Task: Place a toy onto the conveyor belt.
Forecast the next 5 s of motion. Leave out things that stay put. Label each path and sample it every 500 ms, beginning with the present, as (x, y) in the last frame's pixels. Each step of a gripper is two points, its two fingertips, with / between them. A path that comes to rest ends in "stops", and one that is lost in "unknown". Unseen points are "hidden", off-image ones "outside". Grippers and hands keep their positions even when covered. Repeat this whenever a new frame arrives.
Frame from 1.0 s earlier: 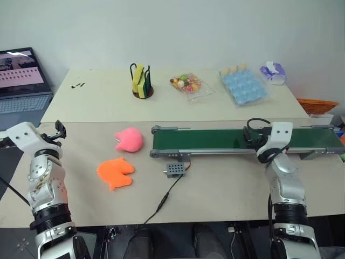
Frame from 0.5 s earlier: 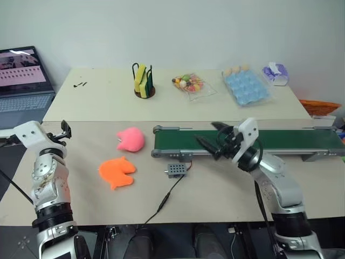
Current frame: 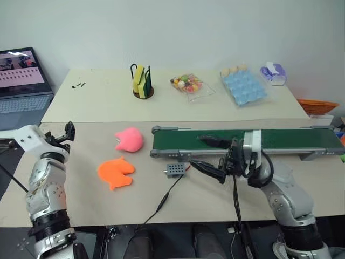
orange plush toy: (116, 173) (116, 173) (119, 171) (123, 169) (123, 168) (94, 149) (137, 121) (150, 126) (163, 131) (167, 132) (173, 134)
left gripper: (71, 121)/(67, 126) (89, 154)/(85, 158) (106, 162)/(102, 167) (120, 158)/(116, 164) (121, 166)/(120, 169) (93, 149)/(92, 152) (136, 120)/(136, 128) (150, 120)/(150, 134) (163, 120)/(164, 140) (165, 121)/(165, 141) (167, 123)/(166, 142)
right gripper: (189, 161)/(197, 138) (183, 167)/(193, 145) (185, 164)/(195, 144) (186, 162)/(197, 143) (186, 161)/(197, 142) (187, 160)/(198, 142) (188, 160)/(199, 143) (188, 158)/(201, 141) (189, 155)/(202, 139) (189, 154)/(202, 138) (189, 152)/(202, 137)

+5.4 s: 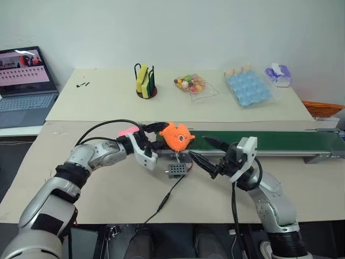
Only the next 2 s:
orange plush toy: (177, 136) (204, 137) (229, 136) (255, 135) (282, 135)
left gripper: (169, 124)/(167, 144) (159, 112)/(163, 133) (158, 130)/(164, 151) (159, 137)/(165, 158) (156, 133)/(164, 154)

